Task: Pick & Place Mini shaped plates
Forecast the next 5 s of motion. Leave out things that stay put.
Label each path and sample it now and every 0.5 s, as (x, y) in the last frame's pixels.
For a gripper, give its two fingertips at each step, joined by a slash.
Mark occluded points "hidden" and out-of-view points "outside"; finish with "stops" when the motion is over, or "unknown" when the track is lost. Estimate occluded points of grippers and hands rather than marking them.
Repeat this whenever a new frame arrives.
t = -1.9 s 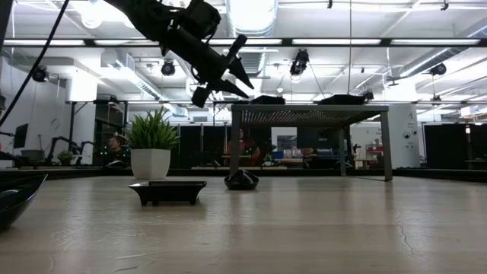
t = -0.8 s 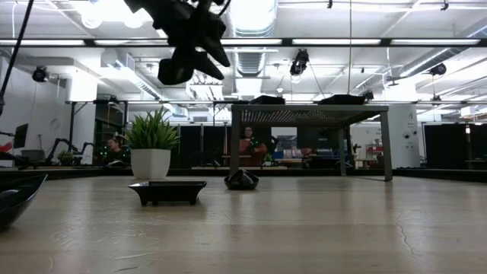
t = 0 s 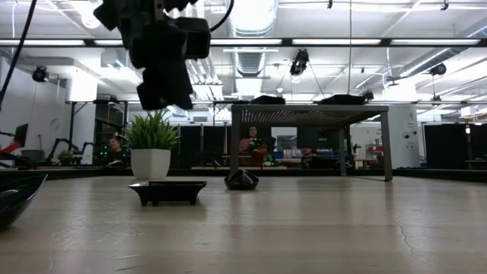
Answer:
black rectangular mini plate: (167, 193) (167, 193) (167, 193) (167, 193) (167, 193) (169, 193) (176, 187) (199, 161) (239, 113) (266, 76) (266, 65)
robot's left gripper: (192, 106)/(193, 95) (180, 157)/(179, 147) (182, 172)/(179, 164) (184, 175)/(182, 166) (188, 172)/(186, 165) (179, 184)/(176, 178) (174, 187)/(174, 187) (190, 165)/(190, 165) (230, 112)/(230, 112) (261, 68)/(261, 68) (254, 68)/(254, 68)

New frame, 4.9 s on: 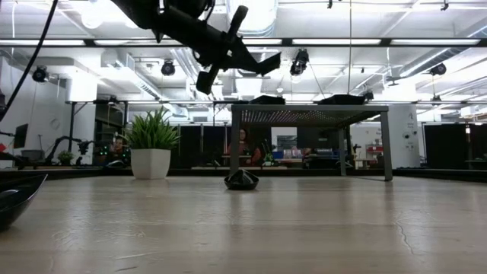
black rectangular mini plate: (268, 64) (258, 72) (263, 82) (263, 84) (267, 87) (270, 90) (269, 96) stops
robot's left gripper: (257, 67)/(257, 67) (249, 73)/(249, 73) (255, 82)/(255, 82) (255, 85)/(255, 85) (258, 87)/(259, 87) (261, 90)/(262, 89) (261, 91)/(263, 88) (256, 85)/(261, 78) (258, 79)/(266, 70) (254, 69)/(265, 57) (185, 33)/(192, 10)
robot's right gripper: outside outside outside/(340, 4) (343, 0)/(343, 10) (344, 6)/(344, 14) (345, 7)/(345, 15) (345, 7)/(345, 16) (345, 7)/(345, 15) (345, 7)/(345, 16) (345, 7)/(345, 16) (342, 4)/(349, 17)

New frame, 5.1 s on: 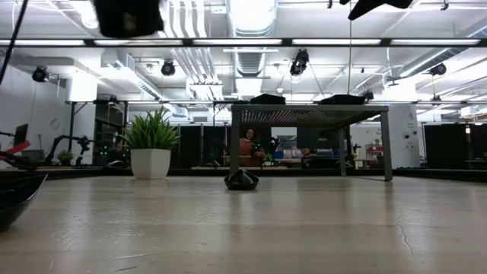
black teardrop mini dish: (8, 202) (8, 202) (8, 202) (8, 202) (9, 202) (11, 202) (52, 137) (94, 72) (165, 43) (244, 24) (247, 30)
robot's left gripper: (161, 21)/outside outside outside outside outside outside outside (46, 50)/(46, 50) (185, 16)/(185, 16) (246, 13)/(246, 13) (253, 31)/(253, 31)
robot's right gripper: (341, 4)/(349, 18) (345, 17)/(352, 29) (347, 25)/(355, 36) (347, 24)/(355, 35) (348, 24)/(355, 35) (348, 24)/(355, 35) (348, 23)/(356, 35) (357, 14)/(363, 29) outside/(381, 13) outside outside/(321, 6)

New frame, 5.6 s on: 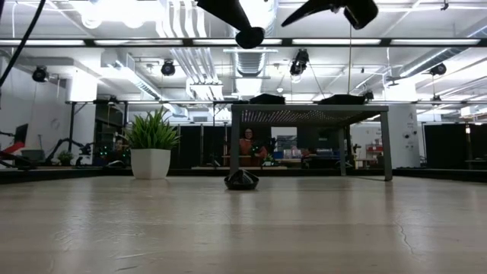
black teardrop mini dish: (250, 37) (249, 37) (249, 38) (249, 37) (250, 35) (251, 32) (272, 32) (297, 40) (306, 61) (305, 74) (303, 88)
robot's left gripper: (248, 30)/(248, 30) (248, 30)/(248, 30) (247, 32)/(247, 32) (247, 30)/(247, 30) (248, 28)/(248, 28) (252, 10)/(250, 11) outside outside outside outside outside
robot's right gripper: (266, 3)/(283, 25) (259, 16)/(275, 36) (260, 24)/(270, 35) (261, 30)/(267, 38) (263, 35)/(264, 37) (263, 39)/(263, 39) (276, 39)/(276, 39) (312, 44)/(312, 44) (316, 64)/(316, 64) (314, 83)/(314, 83) (311, 94)/(311, 94)

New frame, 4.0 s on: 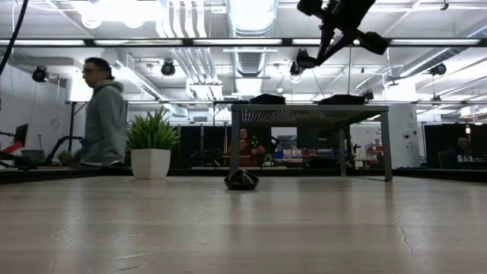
black teardrop mini dish: (306, 61) (305, 74) (303, 88) (302, 99) (302, 100) (304, 105) stops
robot's left gripper: outside outside outside outside outside outside outside (210, 15)/(209, 1) (209, 83)/(213, 73) (208, 128)/(216, 119) (215, 167)/(223, 159)
robot's right gripper: (316, 64)/(316, 64) (314, 83)/(314, 83) (311, 94)/(311, 94) (311, 98)/(311, 98) (311, 99)/(311, 99) (309, 98)/(313, 99) (304, 91)/(309, 93) (290, 66)/(295, 68) (294, 52)/(299, 55) (303, 39)/(308, 43) (307, 24)/(312, 29)

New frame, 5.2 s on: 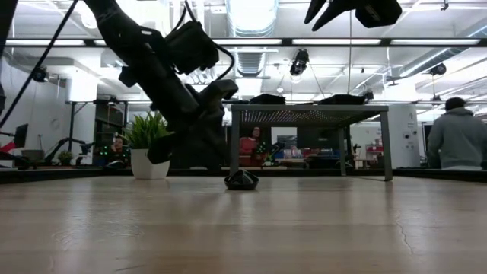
black rounded mini dish: (241, 180) (240, 180) (239, 180) (246, 152) (258, 106) (250, 97) (243, 107) (239, 98) (238, 92) (245, 83) (251, 78)
robot's left gripper: (223, 168)/(231, 161) (229, 176)/(238, 168) (230, 177)/(235, 173) (245, 151)/(245, 151) (252, 111)/(252, 111) (247, 108)/(247, 108) (240, 116)/(240, 116) (237, 112)/(237, 112) (244, 96)/(244, 96) (250, 84)/(250, 84) (249, 84)/(249, 84)
robot's right gripper: (307, 24)/(312, 29) (307, 23)/(312, 29) (307, 24)/(312, 29) (307, 23)/(312, 28) outside/(299, 4) (270, 29)/(272, 41) (257, 58)/(260, 68) (247, 62)/(247, 69) (241, 57)/(240, 63) (243, 57)/(242, 62) (252, 67)/(251, 69)

